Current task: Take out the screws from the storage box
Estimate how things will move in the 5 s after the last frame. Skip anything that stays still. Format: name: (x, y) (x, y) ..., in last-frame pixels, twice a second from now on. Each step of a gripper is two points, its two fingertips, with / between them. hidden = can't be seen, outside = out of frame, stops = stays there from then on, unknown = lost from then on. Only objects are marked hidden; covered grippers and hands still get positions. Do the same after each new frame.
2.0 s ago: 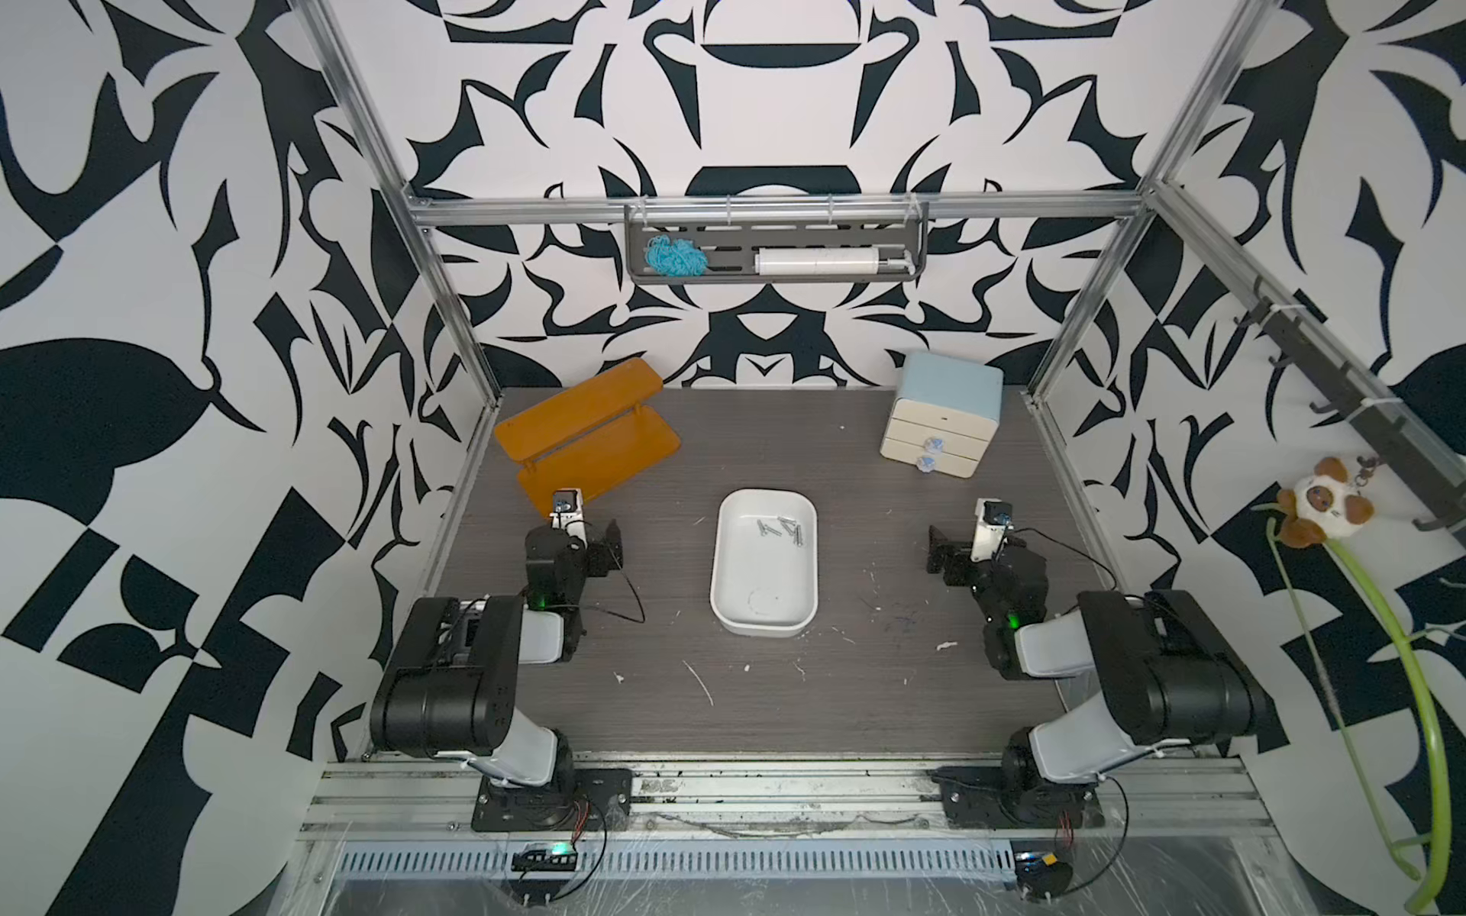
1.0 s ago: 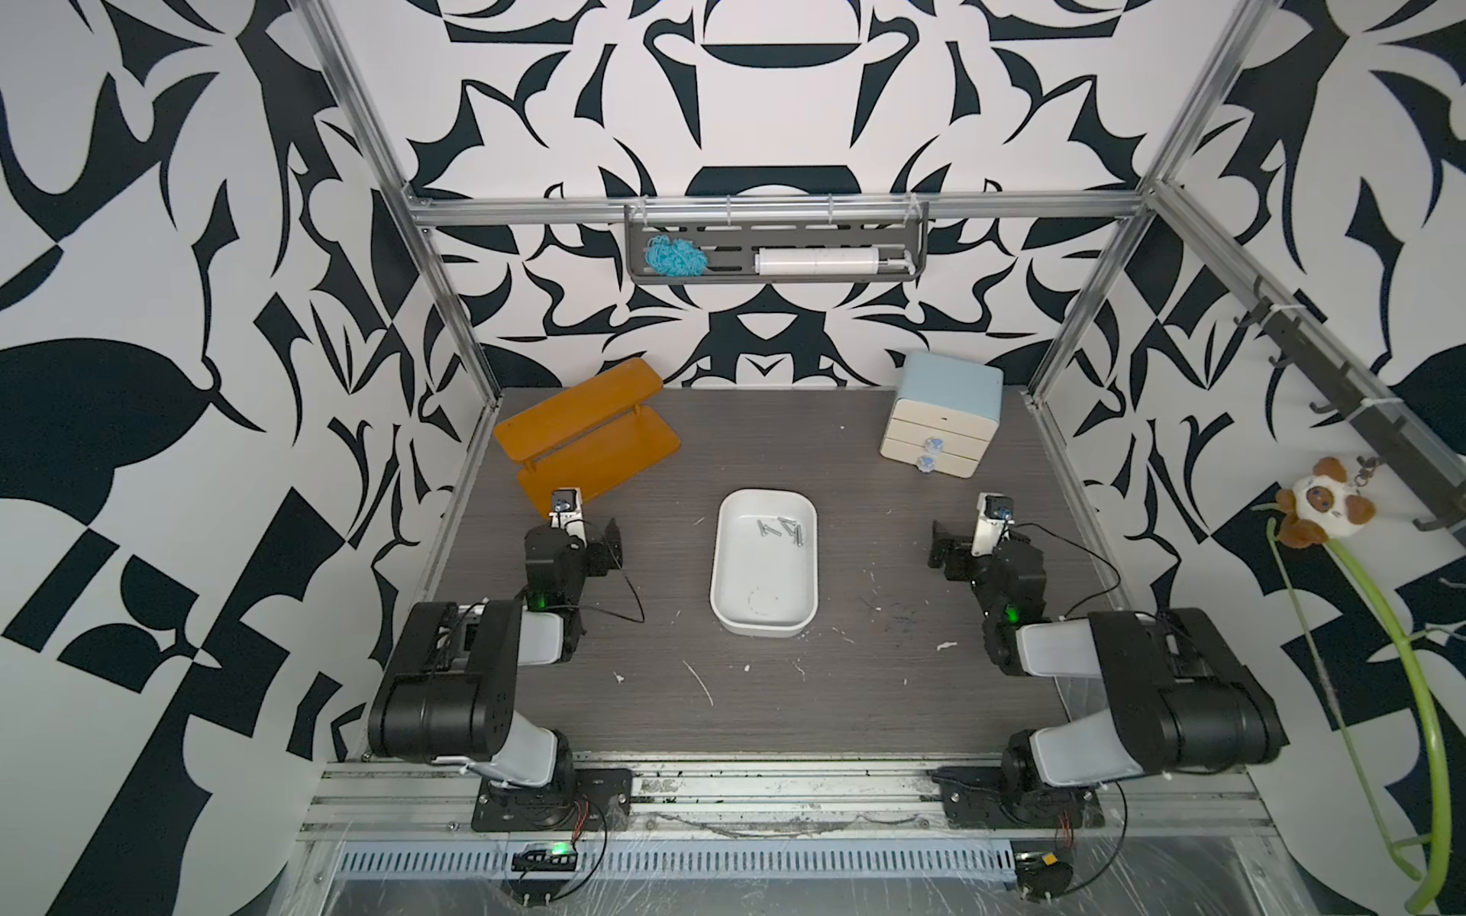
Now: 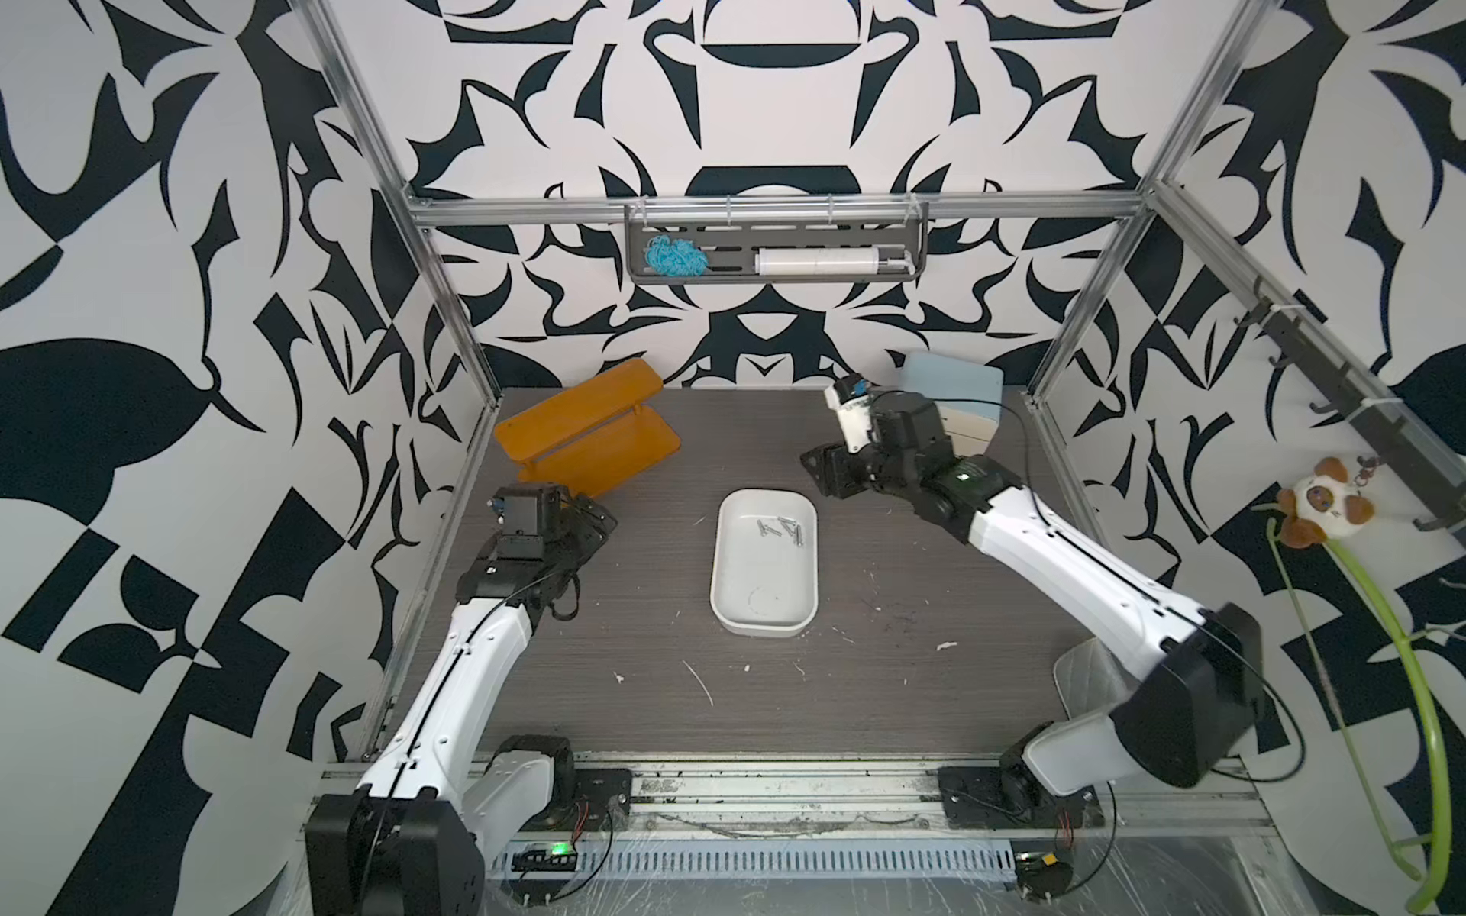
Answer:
small silver screw: (779, 531) hidden hidden hidden hidden hidden hidden hidden hidden (948, 577) (948, 577)
left gripper: (614, 520)/(586, 508) (614, 517)/(586, 502) (618, 518)/(590, 501) (623, 522)/(595, 504) (623, 522)/(595, 504) (622, 519)/(595, 501) (621, 515)/(594, 498) (626, 513)/(599, 496) (634, 513)/(609, 495) (644, 513)/(619, 497) (669, 504)/(641, 488)
right gripper: (802, 460)/(825, 453) (777, 518)/(795, 520) (770, 538)/(784, 544) (774, 536)/(785, 540) (774, 536)/(782, 540) (819, 533)/(826, 536) (875, 528)/(882, 531) (870, 526)/(879, 530) (825, 524)/(836, 531) (772, 529)/(786, 536) (755, 546)/(769, 555)

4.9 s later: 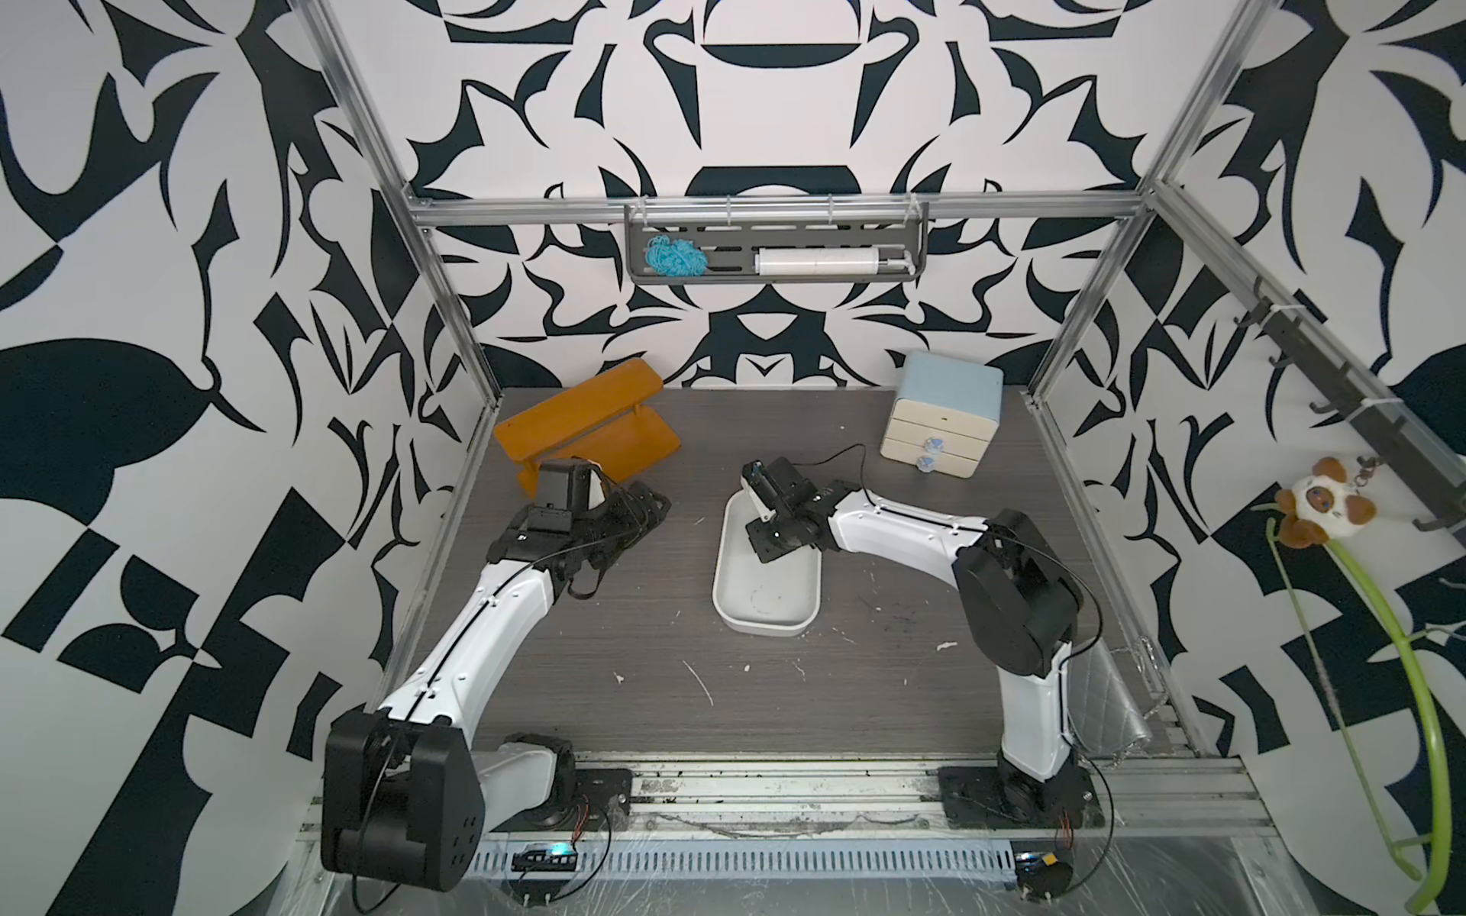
left gripper: (669, 504)/(641, 488) (669, 504)/(641, 488) (670, 504)/(643, 488) (700, 508)/(676, 489) (744, 517)/(725, 495) (770, 527)/(754, 500) (783, 531)/(770, 506) (791, 539)/(781, 516) (803, 535)/(794, 510) (817, 520)/(810, 492) (813, 524)/(793, 522)
right gripper: (756, 547)/(770, 556) (754, 543)/(765, 550) (757, 541)/(765, 545) (815, 536)/(822, 538) (898, 540)/(905, 543) (913, 560)/(919, 562) (916, 562)/(924, 565) (916, 558)/(927, 562) (908, 507)/(921, 514) (897, 442)/(911, 453) (890, 452)/(904, 463)

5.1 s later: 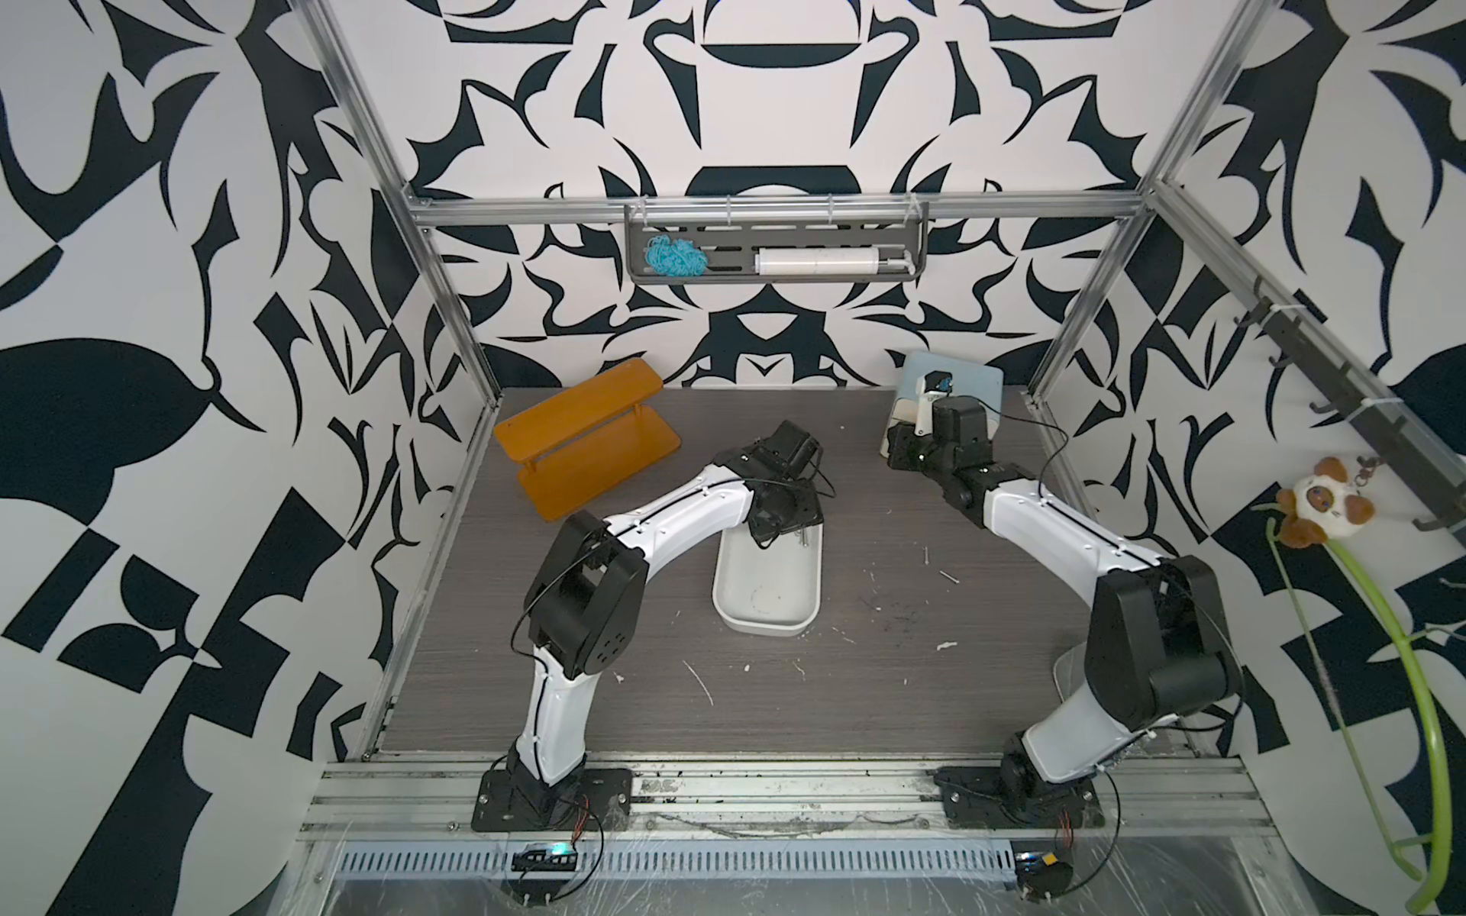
small silver screw: hidden (797, 529) hidden hidden hidden hidden hidden hidden hidden hidden (871, 556)
left gripper: (811, 527)/(788, 531) (793, 524)/(772, 534) (796, 528)/(777, 535) (799, 531)/(782, 536) (797, 532)/(785, 536) (795, 534)/(788, 536) (820, 481)/(813, 483) (873, 520)/(866, 522) (877, 543)/(871, 545) (880, 552)/(871, 554) (834, 465)/(809, 447)
right gripper: (889, 453)/(902, 465) (886, 453)/(900, 465) (885, 453)/(899, 465) (884, 453)/(898, 465) (883, 453)/(897, 466) (882, 453)/(896, 467) (898, 458)/(912, 469) (946, 456)/(960, 467) (937, 458)/(951, 469) (930, 463)/(944, 474) (889, 463)/(902, 474)

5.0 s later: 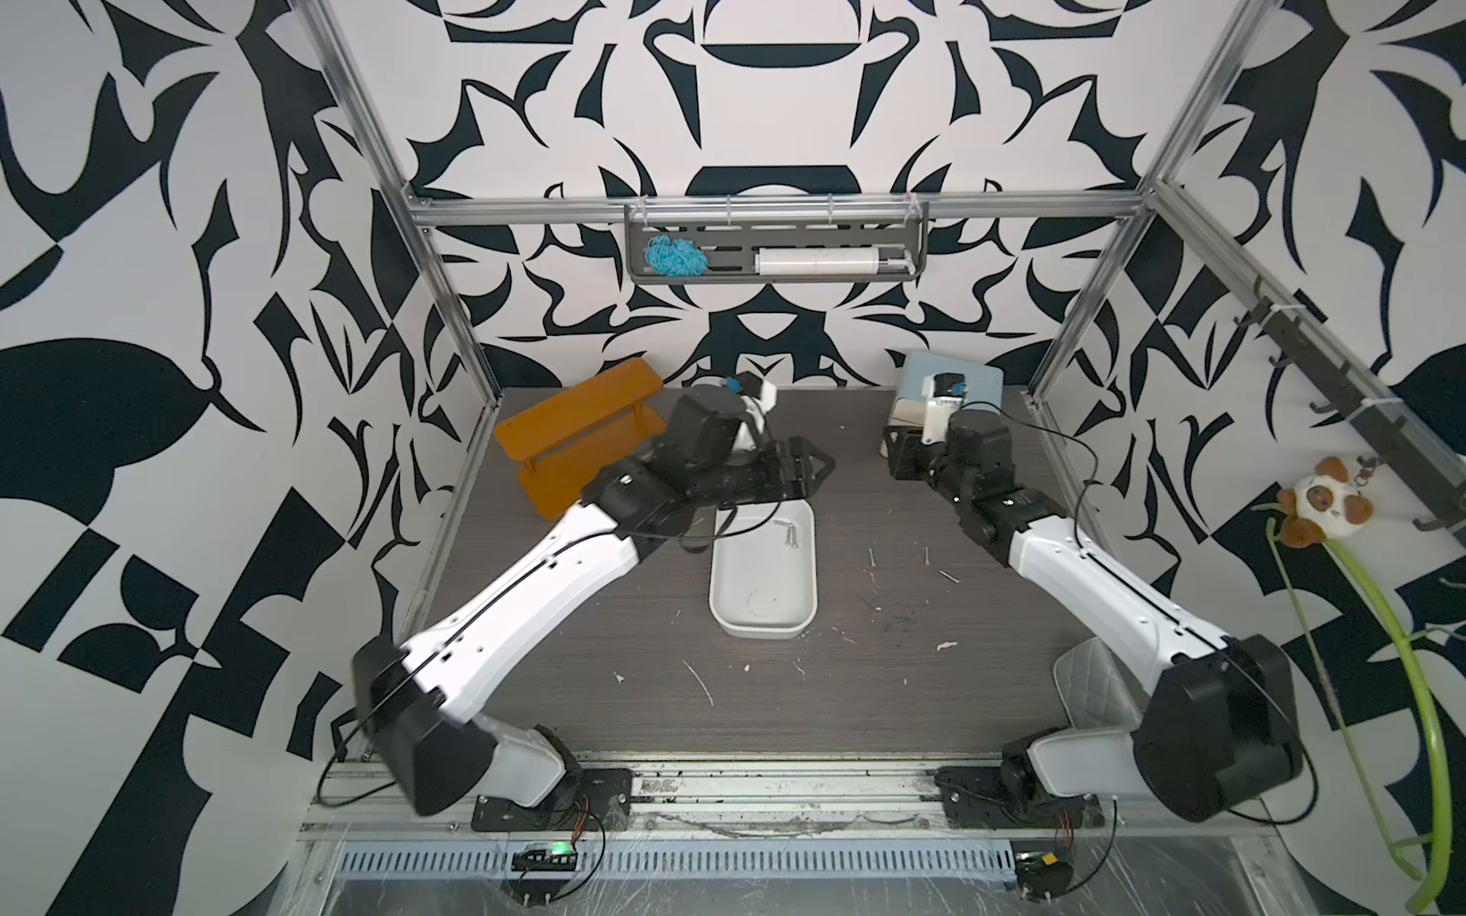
left gripper: (834, 465)/(809, 447) (706, 507)/(684, 486) (655, 524)/(634, 502) stops
right gripper: (889, 463)/(902, 474) (787, 494)/(803, 502) (748, 521)/(765, 527) (750, 537)/(768, 540) (754, 549)/(775, 551) (758, 555)/(778, 558) (752, 547)/(773, 549) (764, 549)/(783, 549) (771, 546)/(784, 548) (776, 540)/(784, 543) (810, 537)/(817, 540)

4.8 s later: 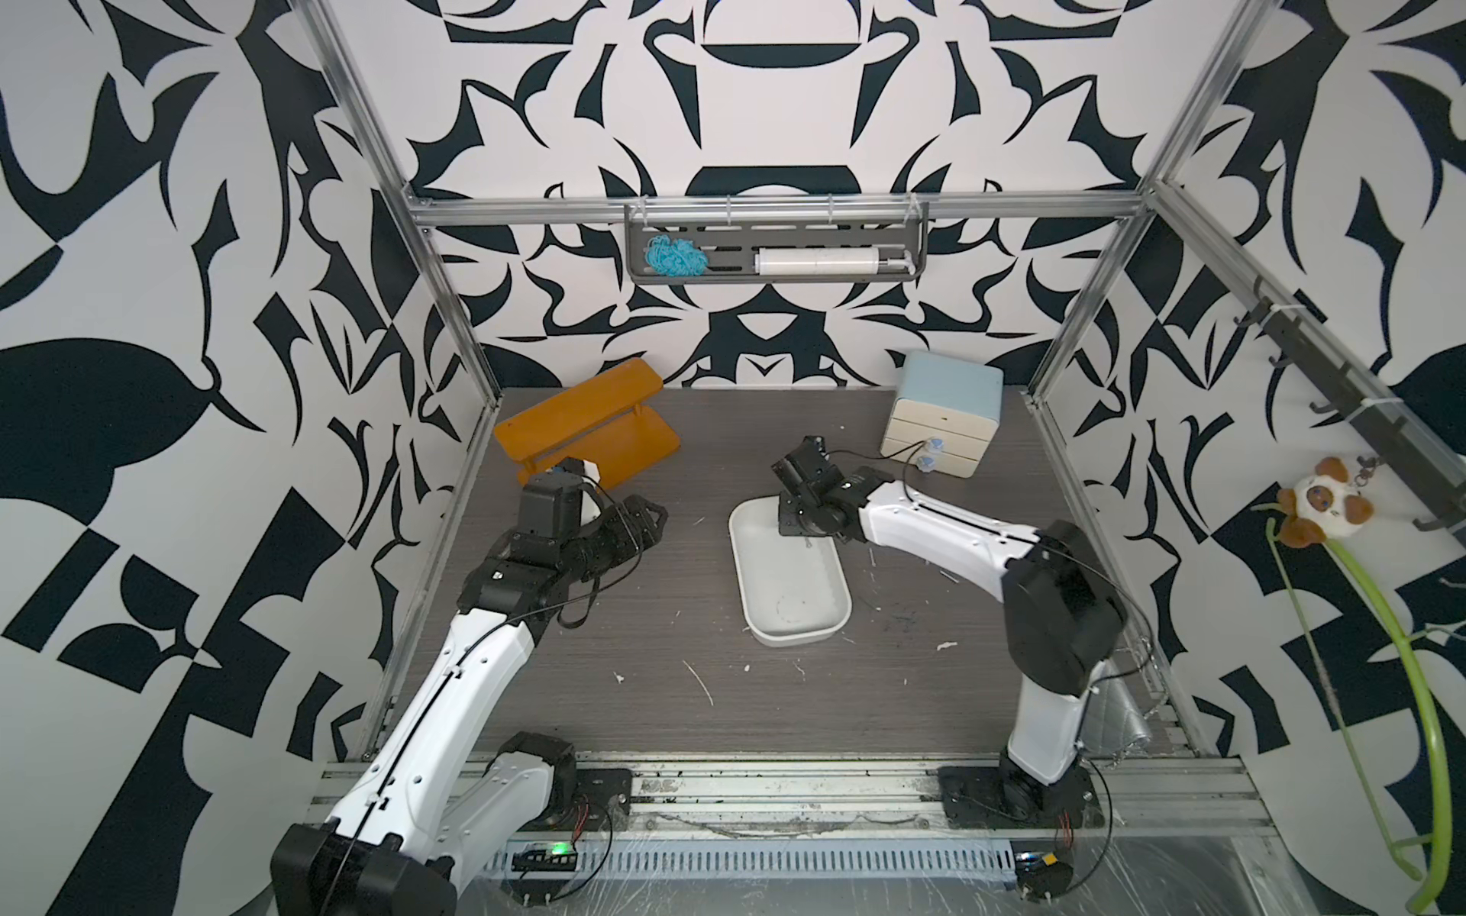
small silver screw: hidden (793, 524) (793, 524) (793, 524) hidden hidden hidden hidden (751, 550) stops
right gripper: (783, 531)/(790, 534) (863, 549)/(870, 552) (883, 559)/(891, 563) (838, 534)/(851, 540) (789, 546)/(804, 550) (780, 551)/(794, 551) (786, 547)/(793, 547) (793, 535)/(800, 536) (836, 528)/(843, 530) (875, 541)/(882, 543) (875, 541)/(886, 547)

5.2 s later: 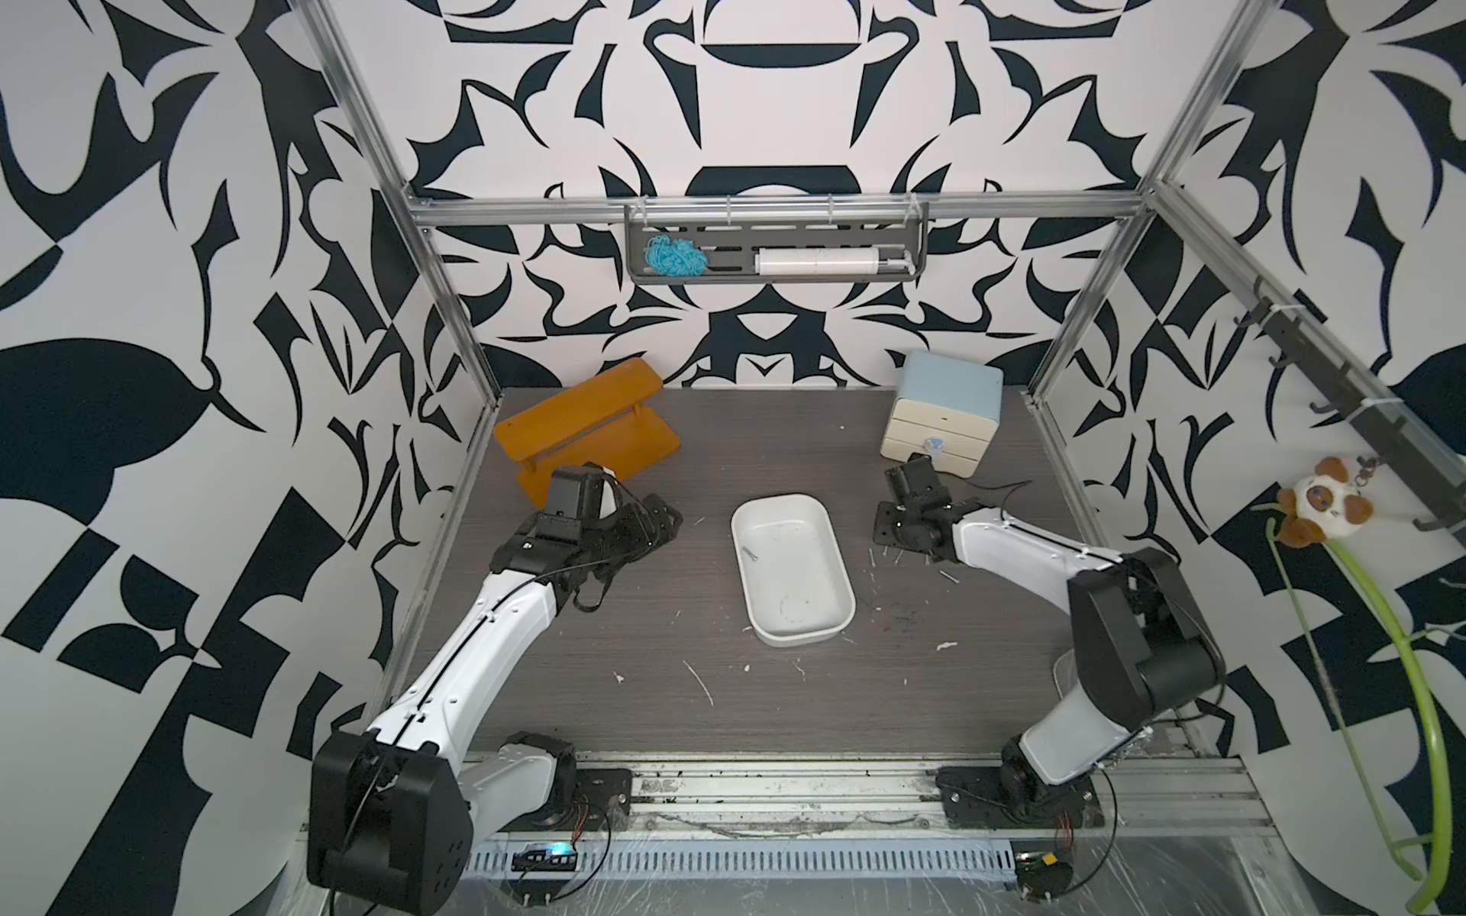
small silver screw: (751, 550) (751, 550) (751, 550) hidden hidden hidden hidden hidden (898, 556) stops
left gripper: (680, 520)/(655, 497) (677, 520)/(654, 497) (676, 520)/(653, 497) (676, 520)/(653, 497) (676, 520)/(653, 497) (675, 519)/(651, 496) (670, 518)/(646, 493) (665, 518)/(639, 495) (612, 520)/(572, 535) (557, 554)/(488, 586) (589, 534)/(515, 556)
right gripper: (875, 538)/(889, 545) (805, 535)/(819, 543) (767, 559)/(781, 567) (752, 564)/(764, 572) (751, 567)/(758, 571) (777, 568)/(784, 570) (849, 558)/(856, 562) (887, 545)/(899, 555) (900, 512)/(920, 534) (974, 538)/(1047, 572) (962, 527)/(1035, 547)

